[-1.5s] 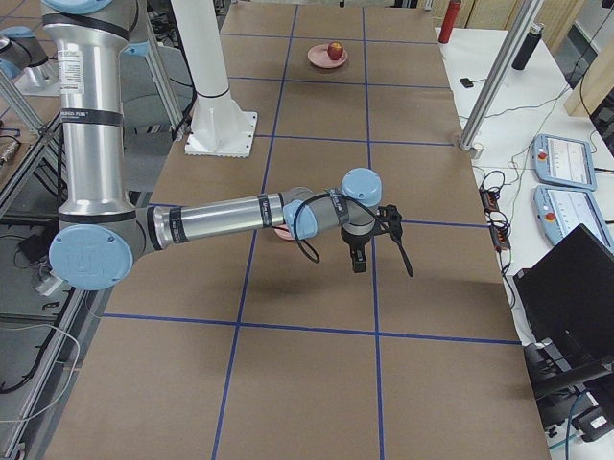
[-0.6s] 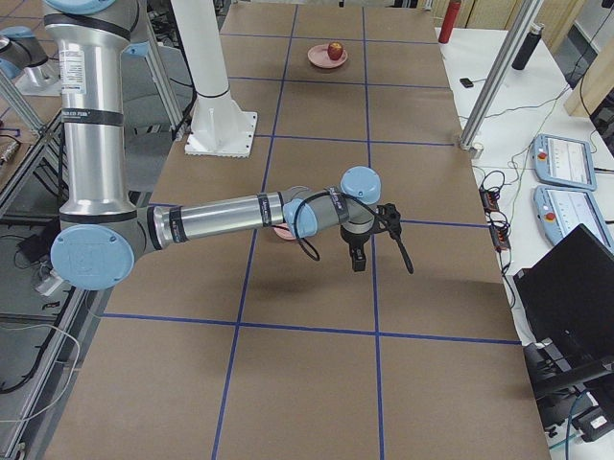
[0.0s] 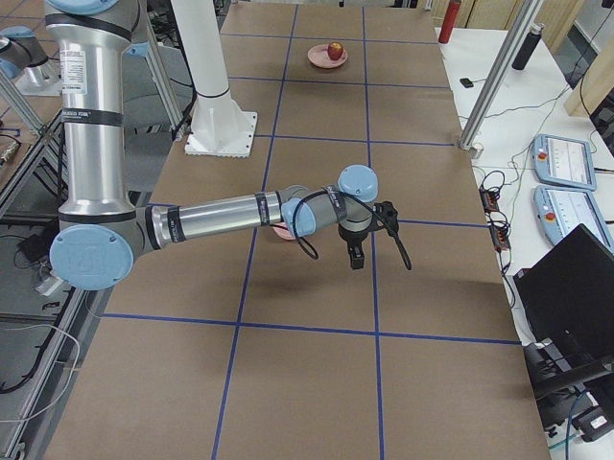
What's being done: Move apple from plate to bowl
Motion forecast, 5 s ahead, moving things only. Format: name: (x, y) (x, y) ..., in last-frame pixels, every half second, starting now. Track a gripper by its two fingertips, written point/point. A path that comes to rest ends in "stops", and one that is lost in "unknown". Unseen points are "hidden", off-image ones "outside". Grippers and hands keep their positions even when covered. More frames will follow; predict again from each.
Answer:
pink bowl: (290, 224) (290, 224) (290, 224) (290, 224) (290, 224) (290, 224) (290, 224) (290, 224) (291, 220) (295, 209) (318, 182)
robot's right gripper: (348, 236)/(354, 264) (347, 236)/(353, 264) (346, 235)/(353, 262) (345, 232)/(352, 259) (342, 230)/(350, 257) (335, 234)/(342, 261) (315, 227)/(319, 253) (296, 224)/(298, 248) (286, 232)/(288, 248) (287, 234)/(287, 235) (321, 195)/(321, 196)

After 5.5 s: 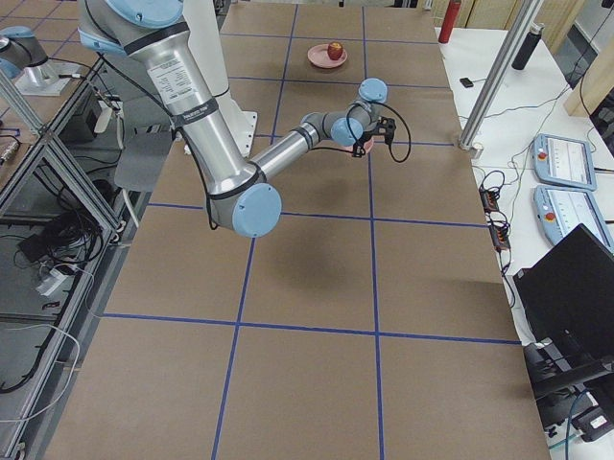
pink bowl: (358, 141) (363, 130) hidden hidden hidden hidden hidden hidden hidden hidden (362, 132)
robot's left gripper: outside/(342, 4) outside/(342, 5) outside/(341, 7) (343, 17)/(337, 26) (341, 28)/(337, 37) (337, 35)/(333, 44) (336, 38)/(332, 48) (338, 41)/(334, 50) stops
robot's right gripper: (354, 155)/(354, 156) (360, 139)/(360, 140) (359, 139)/(358, 142) (365, 132)/(361, 150) (365, 148)/(361, 169) (364, 152)/(359, 173) (363, 154)/(359, 175) (362, 154)/(358, 175) (362, 155)/(357, 176) (362, 156)/(357, 178) (356, 166)/(352, 188)

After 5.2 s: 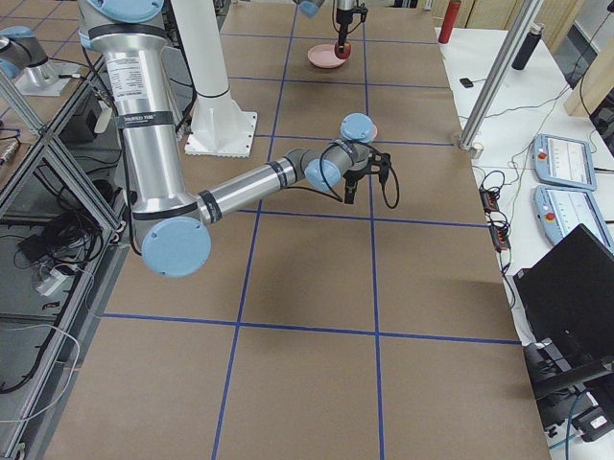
red apple: (342, 50) (348, 69) (353, 88) (360, 106) (365, 123) (364, 125) (362, 128) stops
robot's left gripper: (344, 44)/(342, 51) (349, 58)/(349, 66) (355, 86)/(356, 97) (367, 109)/(369, 121) (364, 115)/(366, 128) (363, 117)/(365, 130) (362, 119)/(363, 131) (362, 118)/(363, 133) (357, 98)/(357, 112) (350, 39)/(346, 50) (354, 6)/(349, 14)
robot's right gripper: (352, 179)/(349, 202) (340, 218)/(341, 244) (336, 225)/(338, 252) stops

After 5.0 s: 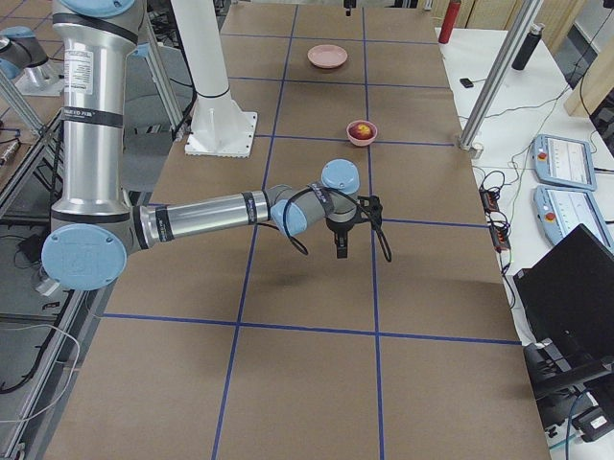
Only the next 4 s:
robot's right gripper: (339, 226)/(341, 253) (343, 230)/(346, 258) (341, 237)/(344, 265) stops

